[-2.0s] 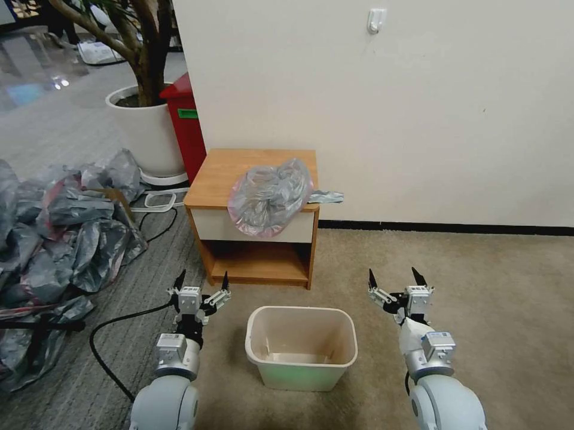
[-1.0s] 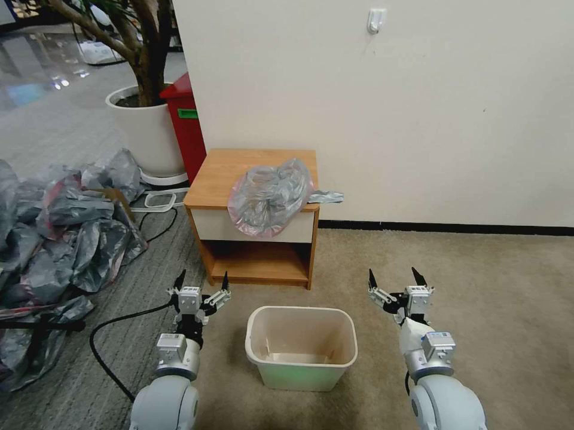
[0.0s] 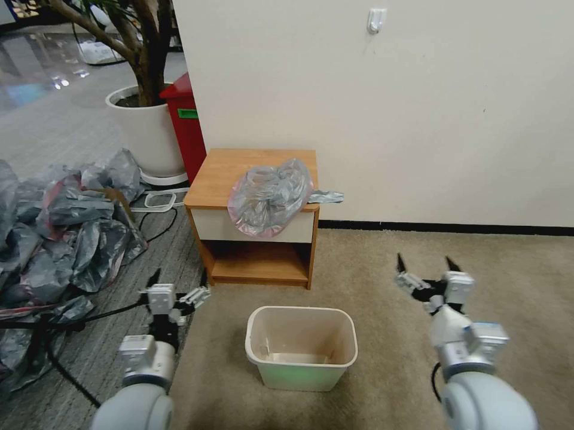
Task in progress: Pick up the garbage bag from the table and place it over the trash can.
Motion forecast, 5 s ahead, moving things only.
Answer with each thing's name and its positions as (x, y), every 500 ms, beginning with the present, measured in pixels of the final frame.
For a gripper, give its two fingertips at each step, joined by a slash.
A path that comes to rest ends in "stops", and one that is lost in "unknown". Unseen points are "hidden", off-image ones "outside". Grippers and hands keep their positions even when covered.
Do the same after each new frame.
gray garbage bag: (273, 198) (273, 198) (273, 198) (273, 198) (272, 198) (270, 199) (267, 202) (257, 299) (257, 324) (260, 331) (264, 339)
robot's left gripper: (161, 269)/(206, 268) (126, 277)/(180, 273) (128, 282)/(180, 279) (121, 289)/(173, 283) (119, 290)/(171, 284) (119, 289)/(172, 283) (123, 289)/(175, 283) (129, 287)/(180, 283) (134, 280)/(185, 278) (135, 278)/(186, 276) (143, 280)/(193, 279)
robot's right gripper: (447, 258)/(400, 254) (449, 258)/(401, 250) (377, 234)/(364, 209) (343, 215)/(341, 185) (334, 210)/(330, 185) (332, 198)/(330, 187) (330, 194)/(330, 194) (309, 245)/(309, 245) (319, 297)/(319, 297) (331, 307)/(324, 297) (354, 310)/(337, 282)

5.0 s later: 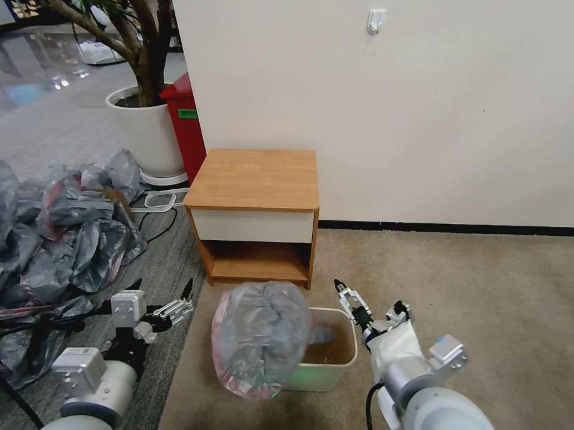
gray garbage bag: (264, 339) (270, 341) (270, 341) (270, 342) (269, 343) (274, 342) (274, 340) (272, 333) (267, 316) (262, 304) (260, 301)
cream plastic trash can: (301, 348) (301, 348) (301, 348) (301, 348) (301, 348) (301, 348) (301, 348) (299, 339) (295, 320) (293, 307) (293, 302)
robot's left gripper: (143, 280)/(193, 279) (180, 279)/(226, 284) (256, 291)/(299, 307) (241, 306)/(271, 315) (239, 315)/(258, 320) (246, 322)/(265, 326) (246, 326)/(264, 328) (251, 322)/(260, 323) (244, 290)/(248, 290) (243, 279)/(247, 280) (239, 275)/(243, 275)
robot's right gripper: (354, 310)/(337, 282) (370, 310)/(349, 278) (376, 318)/(353, 287) (378, 316)/(355, 285) (385, 316)/(362, 285) (387, 319)/(364, 287) (389, 321)/(366, 289) (390, 316)/(366, 285) (333, 311)/(298, 306) (320, 298)/(286, 291) (307, 290)/(291, 286)

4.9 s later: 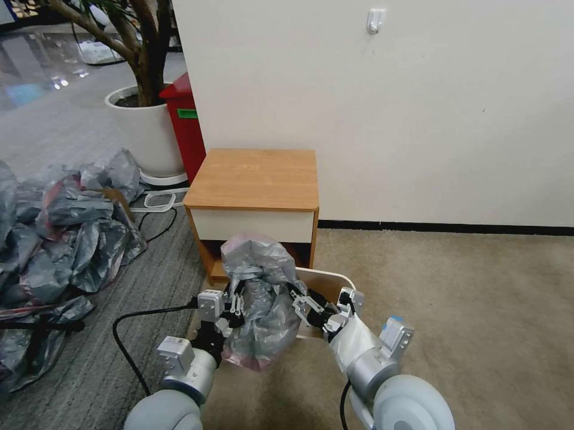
gray garbage bag: (261, 301) (257, 300) (256, 299) (256, 298) (257, 297) (262, 296) (272, 291) (288, 285) (300, 283) stops
cream plastic trash can: (294, 303) (290, 299) (288, 299) (290, 298) (292, 297) (293, 298) (293, 301) (297, 304) (301, 298) (301, 290) (298, 293)
robot's right gripper: (309, 292)/(290, 286) (306, 283)/(303, 283) (307, 278)/(307, 278) (309, 289)/(289, 286) (303, 290)/(284, 285) (293, 286)/(292, 286) (311, 270)/(311, 270) (343, 243)/(343, 243) (361, 262)/(361, 262) (366, 276)/(366, 276) (384, 282)/(373, 277)

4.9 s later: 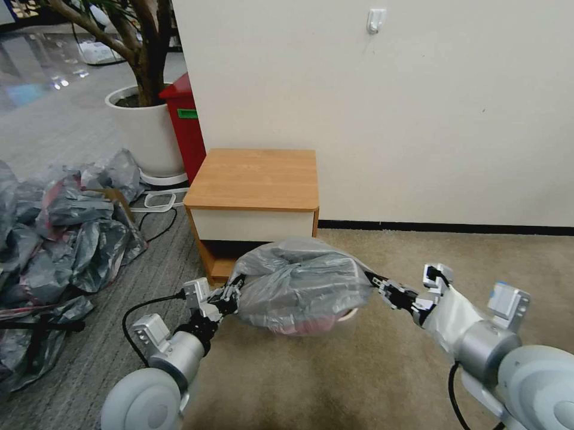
gray garbage bag: (301, 286) (288, 283) (290, 277) (290, 276) (293, 275) (293, 277) (295, 275) (295, 275) (296, 277) stops
robot's right gripper: (377, 278)/(369, 275) (392, 275)/(378, 253) (373, 275)/(364, 244) (362, 272)/(354, 245) (355, 267)/(350, 252) (355, 263)/(355, 263) (363, 274)/(363, 274) (362, 284)/(362, 284) (375, 270)/(366, 254) (361, 267)/(346, 245) (357, 260)/(349, 242)

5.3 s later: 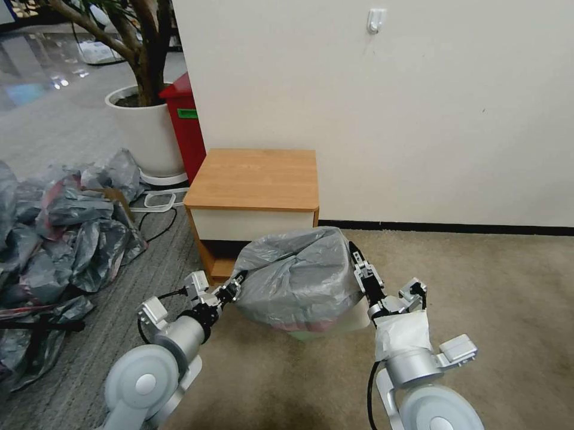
gray garbage bag: (299, 279) (300, 280) (305, 284) (307, 284) (305, 281) (293, 289) (289, 293) (289, 294) (289, 296) (294, 298) (299, 298)
cream plastic trash can: (305, 287) (307, 288) (309, 294) (309, 293) (309, 288) (296, 295) (291, 299) (291, 299) (291, 300) (295, 301) (300, 300)
robot's left gripper: (245, 273)/(247, 271) (247, 273)/(249, 271) (250, 276)/(253, 274) (251, 275)/(253, 274) (250, 273)/(252, 272) (238, 278)/(241, 276) (234, 277)/(237, 276) (236, 275)/(240, 275) (238, 270)/(242, 270) (245, 269)/(249, 270) (250, 268)/(253, 269)
robot's right gripper: (355, 255)/(351, 246) (354, 252)/(354, 251) (362, 265)/(362, 264) (366, 270)/(366, 269) (368, 274)/(366, 272) (380, 267)/(370, 253) (331, 248)/(297, 267) (292, 272)/(281, 286) (273, 289)/(273, 290) (262, 286)/(262, 286) (272, 284)/(272, 284)

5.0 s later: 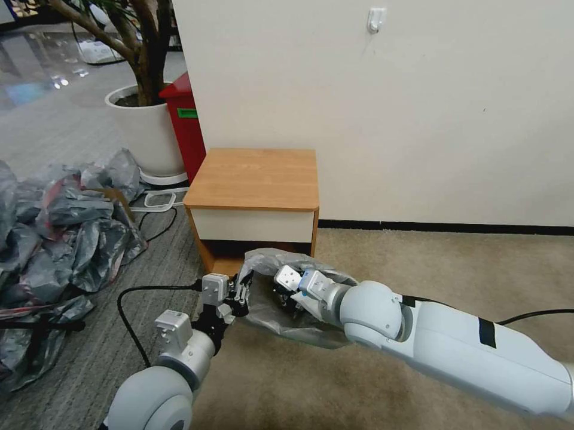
gray garbage bag: (299, 298) (302, 297) (302, 296) (302, 296) (298, 301) (295, 311) (299, 326) (295, 341) (291, 344) (286, 348) (286, 348)
cream plastic trash can: (300, 300) (303, 299) (303, 297) (302, 298) (299, 304) (296, 315) (299, 331) (295, 347) (292, 349) stops
robot's left gripper: (250, 268)/(253, 269) (253, 270)/(257, 270) (254, 267)/(258, 268) (254, 266)/(257, 267) (248, 277)/(252, 277) (247, 292)/(250, 292) (249, 306)/(252, 306) (246, 320)/(249, 320) (233, 327)/(252, 324) (204, 295)/(243, 293) (177, 271)/(222, 277)
robot's right gripper: (272, 284)/(272, 284) (275, 287)/(275, 287) (274, 296)/(274, 296) (273, 295)/(273, 295) (263, 291)/(263, 291) (298, 273)/(298, 273) (364, 258)/(345, 262) (391, 277)/(349, 279) (388, 277)/(345, 279) (391, 285)/(348, 284) (417, 286)/(373, 282)

